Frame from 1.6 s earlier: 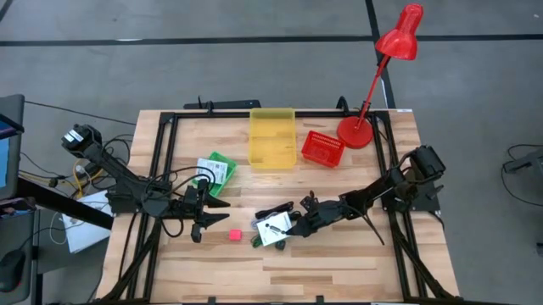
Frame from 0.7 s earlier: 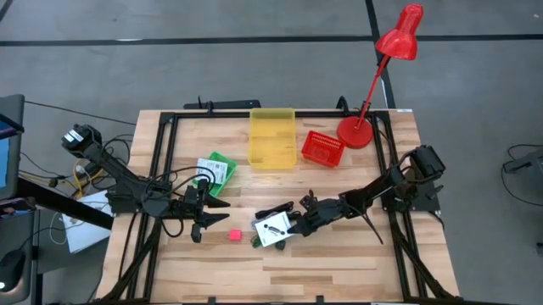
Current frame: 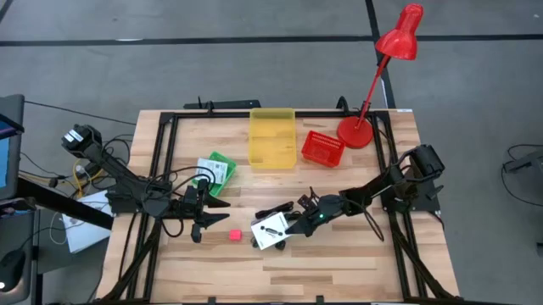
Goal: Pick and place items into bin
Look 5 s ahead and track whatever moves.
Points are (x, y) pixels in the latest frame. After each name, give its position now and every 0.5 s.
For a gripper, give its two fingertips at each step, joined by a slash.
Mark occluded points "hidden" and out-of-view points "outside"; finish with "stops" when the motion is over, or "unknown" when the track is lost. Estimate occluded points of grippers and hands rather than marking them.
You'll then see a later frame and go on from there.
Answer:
white product box: (271, 230) (269, 206) (267, 185) (264, 176) (264, 174) (263, 173) (262, 173) (261, 173) (257, 170) (240, 160) (230, 163)
robot's left gripper: (231, 206)/(230, 214) (233, 198)/(233, 206) (235, 179)/(236, 185) (239, 173)/(240, 179) (250, 177)/(251, 184) (250, 182)/(251, 189) (250, 173)/(251, 180) (251, 176)/(251, 177) (248, 173)/(248, 174) (229, 162)/(229, 163) (217, 167)/(218, 168)
robot's right gripper: (285, 232)/(285, 232) (283, 213)/(283, 213) (280, 185)/(280, 184) (276, 179)/(276, 178) (275, 174)/(275, 173) (275, 174)/(275, 173) (275, 177)/(275, 176) (275, 178)/(275, 176) (275, 177)/(275, 174) (278, 182)/(278, 179) (278, 190)/(278, 186)

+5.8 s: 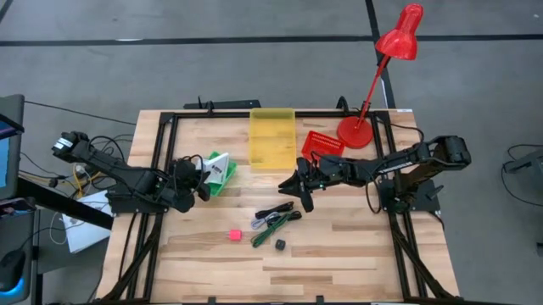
robot's left gripper: (209, 170)/(210, 172) (209, 171)/(210, 172) (207, 169)/(213, 173) (207, 176)/(213, 182) (201, 173)/(207, 179) (193, 171)/(200, 176) (192, 172)/(199, 177) (202, 174)/(208, 180) (206, 179)/(211, 185) (225, 201)/(225, 213) (225, 217)/(221, 228)
robot's right gripper: (278, 191)/(278, 187) (278, 191)/(278, 187) (278, 191)/(278, 187) (279, 192)/(279, 188) (279, 192)/(279, 188) (279, 192)/(279, 188) (285, 199)/(285, 194) (294, 215)/(292, 211) (292, 211)/(290, 206) (295, 212)/(293, 207) (296, 211)/(294, 207)

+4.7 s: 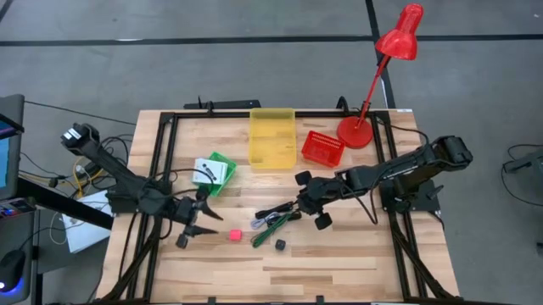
green cable bundle: (270, 230) (270, 230) (270, 230) (269, 230) (268, 225) (265, 213) (264, 160) (271, 123) (272, 132) (273, 141) (273, 141)
robot's right gripper: (296, 210)/(294, 205) (291, 216)/(289, 212) (287, 215)/(284, 212) (288, 221)/(285, 218) (288, 217)/(288, 217) (286, 202)/(286, 202) (284, 149)/(284, 149) (297, 124)/(297, 124) (291, 135)/(291, 135) (291, 145)/(292, 140) (297, 193)/(295, 187)

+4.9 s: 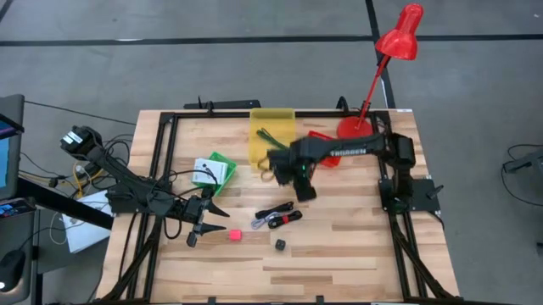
black cable with red strap: (285, 219) (285, 219) (285, 219) (285, 219) (286, 217) (284, 199) (271, 149) (277, 147) (278, 152) stops
robot's right gripper: (298, 186)/(296, 180) (297, 214)/(294, 207) (293, 222)/(291, 216) (294, 221)/(292, 215) (295, 222)/(295, 221) (293, 200)/(292, 199) (273, 140)/(273, 138) (273, 144)/(274, 135) (283, 190)/(280, 181) (289, 210)/(286, 203) (292, 206)/(291, 203)

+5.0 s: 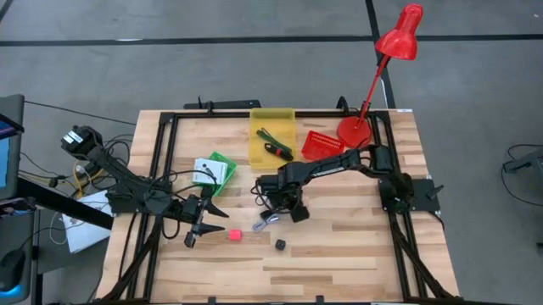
black cable bundle: (278, 210) (270, 172) (268, 119) (269, 140) stops
robot's right gripper: (292, 206)/(291, 203) (284, 172)/(284, 169) (276, 127)/(277, 124) (274, 137)/(276, 129) (273, 173)/(272, 162) (266, 211)/(262, 202) (267, 220)/(263, 212) (269, 223)/(266, 215) (277, 215)/(276, 214) (267, 172)/(267, 170) (269, 138)/(269, 133)

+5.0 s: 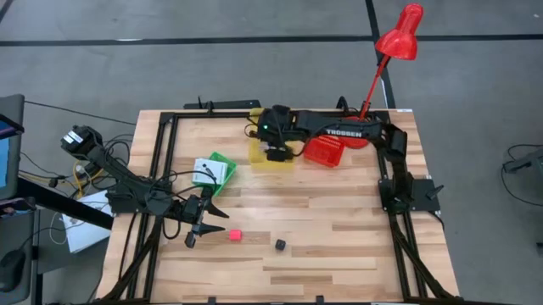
robot's right gripper: (269, 138)/(269, 133) (272, 166)/(273, 158) (281, 209)/(282, 197) (277, 237)/(282, 224) (279, 245)/(284, 233) (279, 247)/(285, 235) (278, 251)/(283, 238) (279, 252)/(284, 240) (279, 251)/(283, 239) (279, 247)/(282, 239) (279, 243)/(282, 235)

